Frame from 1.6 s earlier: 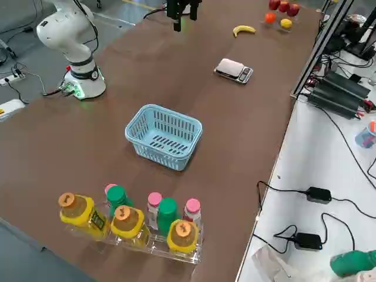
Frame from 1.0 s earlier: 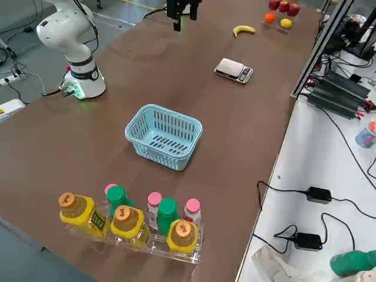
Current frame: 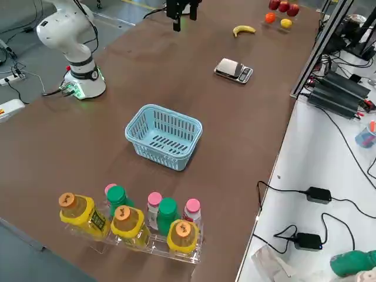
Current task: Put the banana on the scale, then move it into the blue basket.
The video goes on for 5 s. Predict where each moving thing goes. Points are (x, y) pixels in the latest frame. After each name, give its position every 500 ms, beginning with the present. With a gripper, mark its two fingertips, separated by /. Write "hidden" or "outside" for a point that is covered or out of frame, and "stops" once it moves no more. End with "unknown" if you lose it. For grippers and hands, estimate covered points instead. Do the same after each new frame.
yellow banana: (244, 29) (244, 29) (244, 29) (244, 30) (244, 30) (249, 24) (250, 26) (247, 34) (239, 46) (232, 56) (231, 61)
robot's left gripper: outside (254, 11)/(249, 4) (248, 25)/(243, 18) (245, 30)/(240, 24) (243, 33)/(239, 28) (244, 30)/(243, 28) (252, 21)/(251, 20) (247, 33)/(245, 31) (236, 48)/(234, 46) (227, 59)/(226, 57) (229, 61)/(228, 59)

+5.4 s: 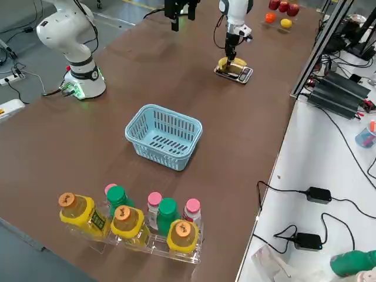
robot's left gripper: (229, 63)/(227, 61) (232, 63)/(229, 59) (241, 49)/(237, 44) (260, 14)/(255, 8) outside outside outside outside stops
robot's right gripper: (176, 30)/(191, 20) (175, 31)/(190, 20) (175, 30)/(190, 20) (187, 20)/(199, 10) (215, 2)/outside (237, 9)/outside (237, 32)/(235, 24) (239, 42)/(236, 34) (235, 57)/(231, 49) (236, 59)/(232, 51) (233, 64)/(230, 56)

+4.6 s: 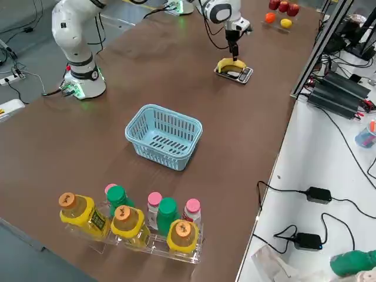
yellow banana: (231, 63) (231, 63) (231, 63) (237, 60) (242, 58) (214, 84) (183, 112) (172, 120) (167, 131) (166, 139) (163, 139)
robot's right gripper: (235, 60)/(232, 52) (233, 64)/(230, 56) (232, 66)/(230, 60) (234, 62)/(234, 60) (242, 59)/(241, 57) (225, 82)/(224, 78) (180, 119)/(182, 115) (169, 130)/(171, 126) (170, 128)/(174, 123) (169, 127)/(180, 111) (190, 109)/(198, 94)

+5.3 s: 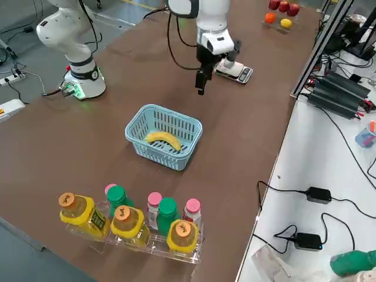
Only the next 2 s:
robot's right gripper: (201, 93)/(208, 79) (195, 45)/(204, 33) (186, 42)/(196, 30) stops

